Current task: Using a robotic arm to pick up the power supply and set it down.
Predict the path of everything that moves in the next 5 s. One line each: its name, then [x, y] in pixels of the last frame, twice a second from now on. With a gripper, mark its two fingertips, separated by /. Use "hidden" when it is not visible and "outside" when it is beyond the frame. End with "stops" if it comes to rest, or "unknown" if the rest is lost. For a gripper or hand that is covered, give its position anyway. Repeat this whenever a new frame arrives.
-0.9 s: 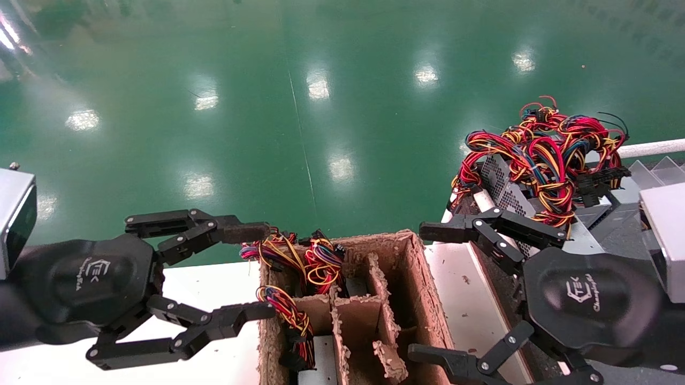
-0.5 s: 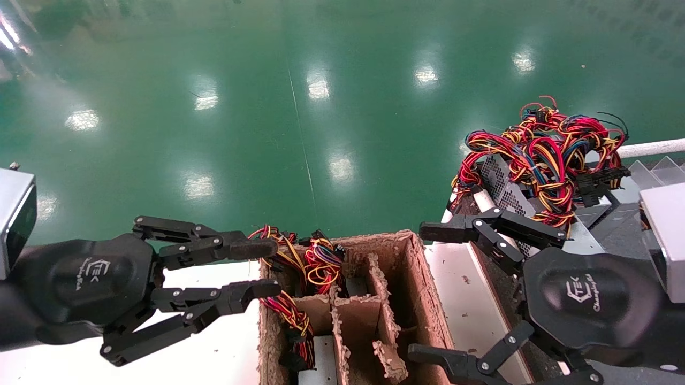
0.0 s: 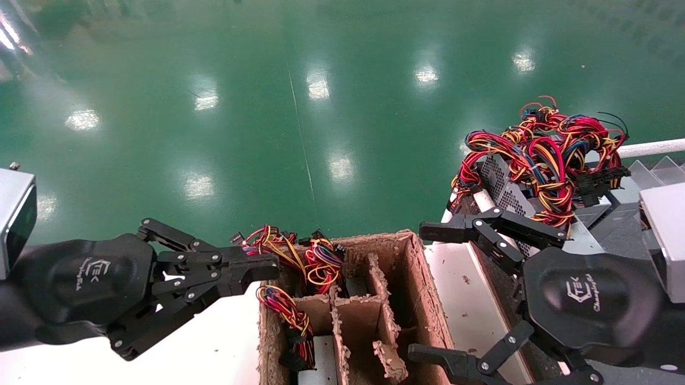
grey power supply with coloured cables: [311, 359] [311, 359] [311, 359] [311, 359] [311, 359] [311, 359] [313, 341] [337, 293] [408, 238] [503, 241] [597, 243]
robot's left gripper: [280, 273]/[279, 260] [280, 271]/[280, 262] [278, 287]/[277, 247] [268, 313]/[268, 229] [258, 329]/[260, 219] stops
robot's right gripper: [413, 351]/[419, 254] [412, 346]/[419, 253] [372, 348]/[385, 281] [308, 366]/[326, 309] [273, 345]/[291, 303] [270, 333]/[279, 313] [279, 306]/[283, 299] [317, 229]/[320, 223] [475, 54]/[478, 49] outside outside

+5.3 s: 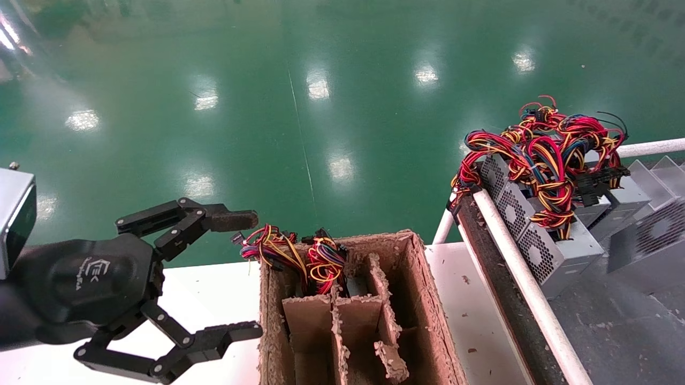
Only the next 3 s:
grey power supply with coloured cables: [654, 245] [627, 232] [601, 232] stops
robot's right gripper: outside [660, 147]/[663, 145] [627, 149]/[631, 146] [626, 146]/[636, 138] [626, 148]/[646, 130] [589, 164]/[612, 135] [531, 194]/[549, 153]

